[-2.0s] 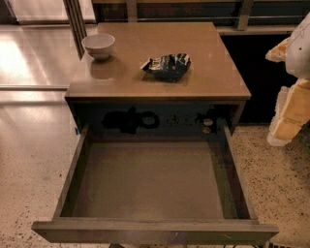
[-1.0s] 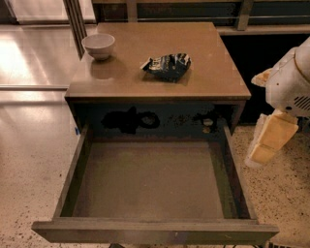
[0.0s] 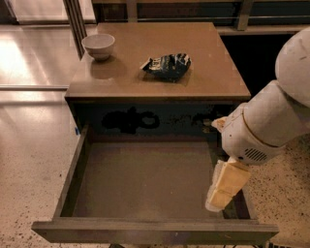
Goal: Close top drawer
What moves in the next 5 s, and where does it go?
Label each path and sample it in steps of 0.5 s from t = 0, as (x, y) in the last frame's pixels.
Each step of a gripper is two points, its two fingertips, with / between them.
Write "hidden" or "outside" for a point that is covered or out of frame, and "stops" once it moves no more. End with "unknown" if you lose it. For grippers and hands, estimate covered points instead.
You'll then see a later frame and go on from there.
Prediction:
gray top drawer: (155, 178) (155, 178) (155, 178) (155, 178) (155, 178) (155, 178) (155, 178) (155, 178) (155, 172) (155, 167) (155, 164)
robot gripper: (213, 124)/(212, 208) (194, 145)/(191, 212) (168, 186)/(164, 219) (165, 203)/(165, 208) (165, 203)/(166, 208) (161, 221)/(162, 225) (155, 246)/(156, 246) (153, 246)/(154, 246) (151, 241)/(151, 245) (148, 235)/(148, 239) (149, 228)/(149, 232)

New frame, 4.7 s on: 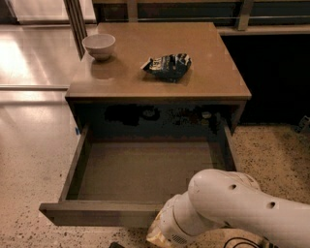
gray top drawer: (155, 167) (155, 163) (156, 152) (156, 152) (156, 147) (156, 142) (156, 142) (156, 140) (156, 136) (156, 131) (156, 127)
robot gripper: (148, 235)/(148, 239) (149, 225)/(150, 229) (150, 204)/(150, 208) (148, 204)/(149, 208) (146, 198)/(147, 201) (145, 191)/(145, 195) (144, 190)/(144, 194) (143, 181)/(144, 184) (143, 173)/(144, 177) (143, 165)/(144, 168) (143, 159)/(144, 163)

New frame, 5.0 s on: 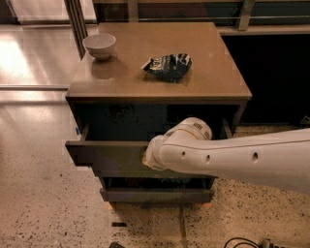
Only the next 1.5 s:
gray top drawer: (156, 127) (157, 123) (157, 117) (157, 114)
robot gripper: (143, 159)/(144, 163) (146, 152)/(146, 156) (150, 144)/(150, 148) (153, 139)/(153, 142)

